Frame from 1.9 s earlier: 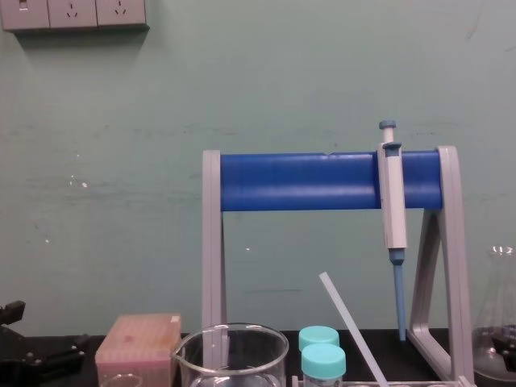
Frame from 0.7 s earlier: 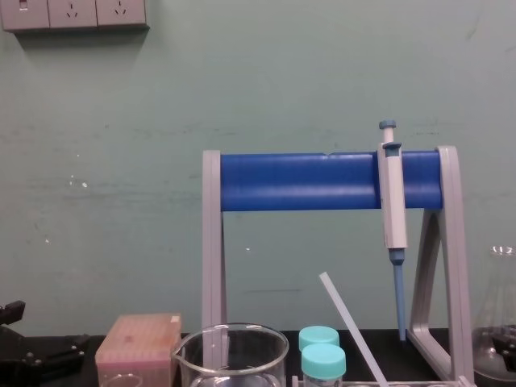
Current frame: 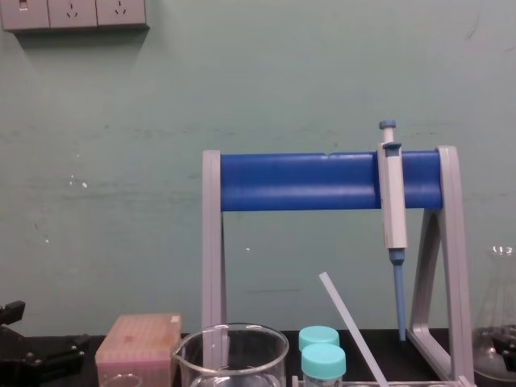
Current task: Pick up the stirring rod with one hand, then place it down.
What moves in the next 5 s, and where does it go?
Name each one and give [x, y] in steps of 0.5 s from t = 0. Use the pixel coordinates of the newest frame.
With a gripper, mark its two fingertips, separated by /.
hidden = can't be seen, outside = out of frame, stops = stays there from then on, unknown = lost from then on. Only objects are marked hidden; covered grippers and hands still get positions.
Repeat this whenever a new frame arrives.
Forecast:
white stirring rod: [379, 376] [379, 376] [379, 376] [379, 376] [379, 376] [379, 376] [379, 376] [379, 376] [380, 372] [385, 349] [401, 286]
right black gripper: [494, 343]/[514, 314] [493, 340]/[514, 312] [434, 337]/[462, 306] [374, 333]/[407, 300] [324, 329]/[362, 298] [305, 328]/[344, 299] [305, 326]/[340, 301] [312, 320]/[334, 305] [325, 311]/[331, 306] [334, 283]/[341, 278] [365, 214]/[372, 210]

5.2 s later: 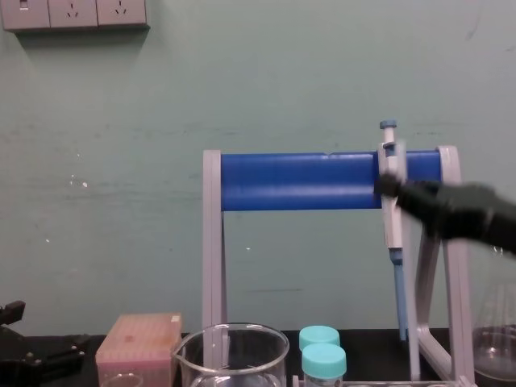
white stirring rod: [408, 260] [462, 190] [478, 185] [473, 198] [469, 202] [468, 204] [468, 205] [467, 206] [454, 219] [434, 240] [414, 260]
right black gripper: [377, 186]/[385, 182] [437, 119]/[445, 116] [454, 115]/[462, 113] [447, 128]/[456, 126] [443, 134]/[451, 131] [442, 135]/[450, 133] [443, 136]/[451, 134] [441, 137]/[449, 135] [427, 150]/[435, 147] [405, 171]/[412, 167] [383, 191]/[390, 187]

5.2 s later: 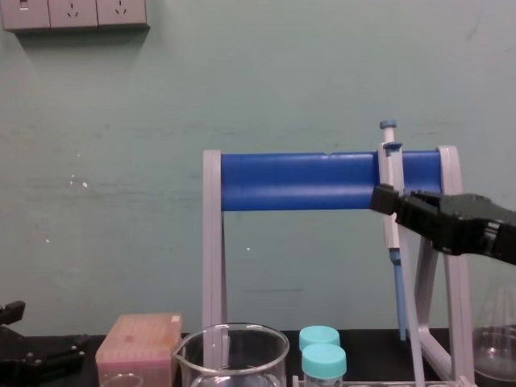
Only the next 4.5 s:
white stirring rod: [406, 268] [401, 293] [397, 322] [396, 342] [396, 353] [397, 359] [389, 366] [385, 370] [384, 372] [382, 374]
right black gripper: [374, 199]/[381, 195] [367, 220]/[374, 216] [363, 247]/[369, 243] [361, 268]/[367, 264] [360, 279]/[366, 275] [358, 287]/[365, 282] [354, 288]/[364, 280] [380, 291]/[397, 279] [427, 295]/[451, 278] [473, 299]/[505, 277]

